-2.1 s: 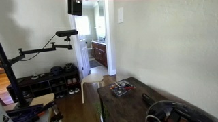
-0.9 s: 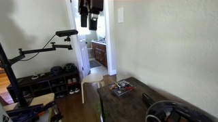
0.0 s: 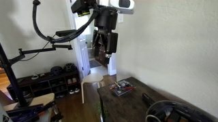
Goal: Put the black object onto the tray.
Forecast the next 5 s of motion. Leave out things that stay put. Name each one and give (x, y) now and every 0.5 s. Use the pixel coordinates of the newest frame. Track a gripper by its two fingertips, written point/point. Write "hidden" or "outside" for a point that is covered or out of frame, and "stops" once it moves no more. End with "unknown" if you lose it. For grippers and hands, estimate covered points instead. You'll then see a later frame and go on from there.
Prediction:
gripper: (106, 64)/(97, 57) (106, 64)/(97, 57) (114, 75)/(106, 67) (119, 84)/(113, 75) (119, 85)/(114, 76) (119, 86)/(115, 77) (124, 90)/(121, 80) (129, 92)/(128, 83) (131, 90)/(131, 81) (131, 91)/(131, 82) (132, 93)/(134, 85)

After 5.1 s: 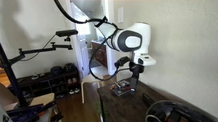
gripper: (133, 94)/(135, 86) (136, 96)/(140, 88) (137, 98)/(143, 91) (140, 100)/(148, 94) (143, 101)/(152, 94) (146, 103)/(153, 97) (148, 102)/(152, 99) (149, 100)/(152, 98) (143, 102)/(150, 97) (144, 102)/(148, 98) (144, 101)/(147, 98)

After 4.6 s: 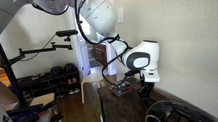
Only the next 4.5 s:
black oblong object: (149, 101) (149, 101) (154, 98) (159, 96) (164, 93) (167, 99) (170, 106) (173, 112) (176, 114) (177, 114)
gripper: (144, 102)/(148, 98) (144, 101)/(147, 98) (144, 96)/(147, 92) (146, 91)/(149, 87) (157, 94)/(160, 90) (163, 100)/(166, 95) (162, 107)/(165, 102) (167, 113)/(170, 108) (170, 115)/(175, 108) (166, 105)/(173, 94)

